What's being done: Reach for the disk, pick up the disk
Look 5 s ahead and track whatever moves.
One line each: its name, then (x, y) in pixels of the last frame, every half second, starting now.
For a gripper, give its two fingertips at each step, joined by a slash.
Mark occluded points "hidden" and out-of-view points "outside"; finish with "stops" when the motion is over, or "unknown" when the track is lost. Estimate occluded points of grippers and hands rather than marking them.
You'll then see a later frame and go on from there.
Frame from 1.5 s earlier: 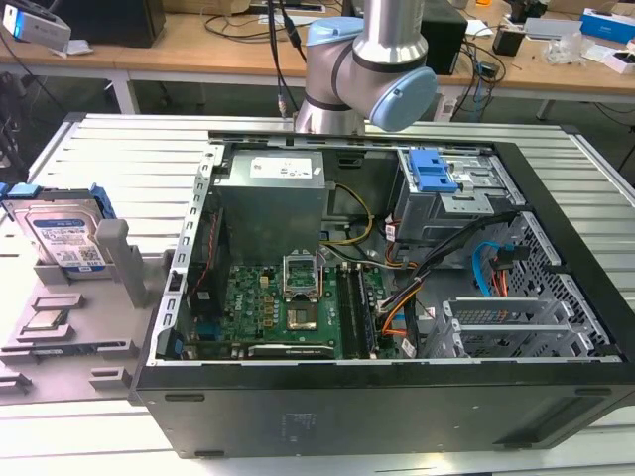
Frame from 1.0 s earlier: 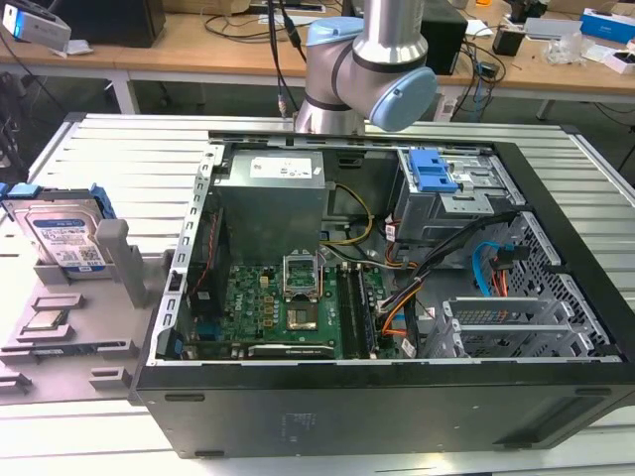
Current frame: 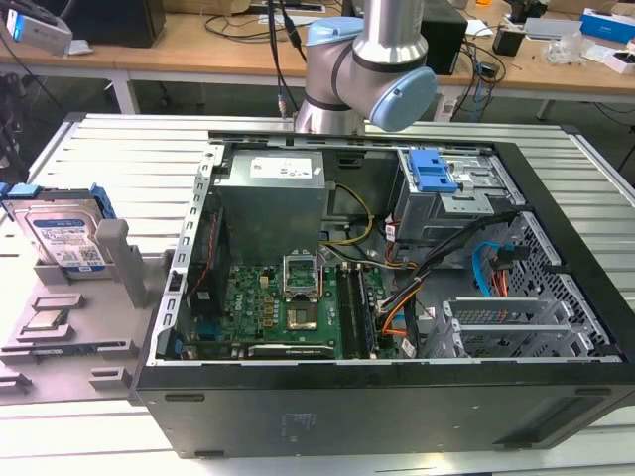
black two-finger gripper: (0, 201)/(25, 177) (0, 201)/(25, 177) (0, 200)/(26, 177) (4, 197)/(27, 175) (13, 189)/(31, 172) (7, 194)/(35, 165) (7, 200)/(39, 164) (13, 208)/(44, 173) (19, 217)/(48, 181) (25, 226)/(53, 190) (31, 233)/(55, 195)

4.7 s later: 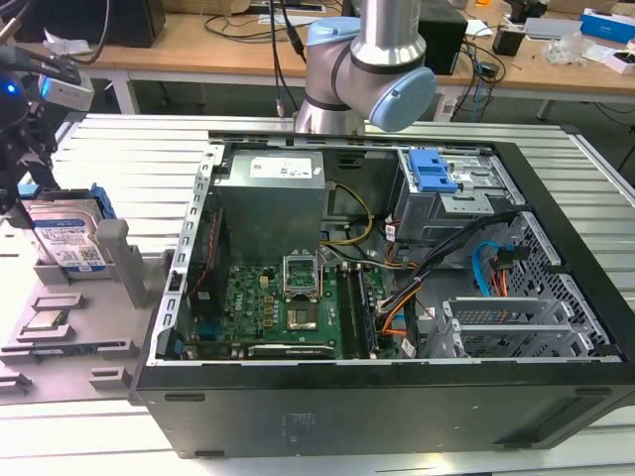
black two-finger gripper: (28, 229)/(55, 193) (33, 235)/(55, 196) (38, 235)/(53, 203) (41, 234)/(51, 208) (43, 231)/(49, 213) (42, 230)/(48, 212) (42, 229)/(48, 211) (42, 228)/(48, 210) (39, 225)/(46, 207) (37, 221)/(44, 203) (34, 218)/(41, 200)

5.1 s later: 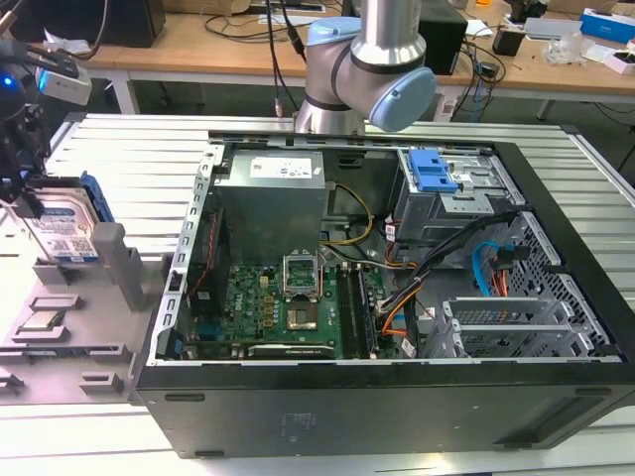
hard disk in blue caddy: (59, 221) (56, 216) (54, 211) (52, 206) (49, 201) (45, 194) (41, 186) (36, 178) (31, 169) (26, 160) (22, 152)
black two-finger gripper: (34, 217)/(41, 199) (31, 212)/(38, 194) (28, 206)/(35, 188) (25, 201)/(33, 183) (21, 195)/(29, 177) (17, 188)/(25, 170) (11, 179)/(20, 162) (5, 170)/(15, 152) (1, 161)/(10, 143) (0, 151)/(5, 133) (0, 143)/(1, 125)

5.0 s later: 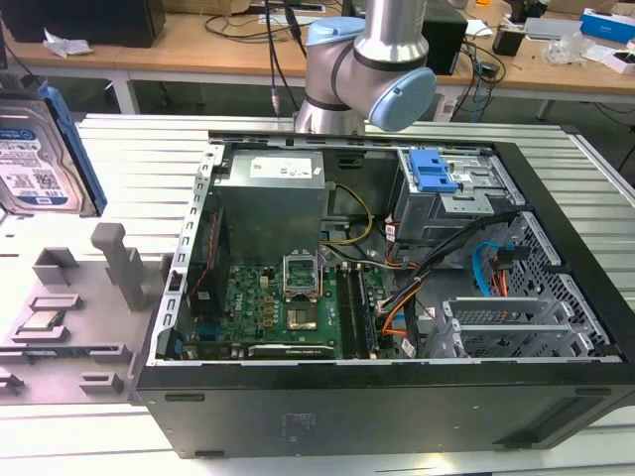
hard disk in blue caddy: (22, 152) (17, 142) (13, 133) (9, 125) (6, 117) (3, 108) (2, 98) (1, 88) (0, 78) (0, 69) (0, 63)

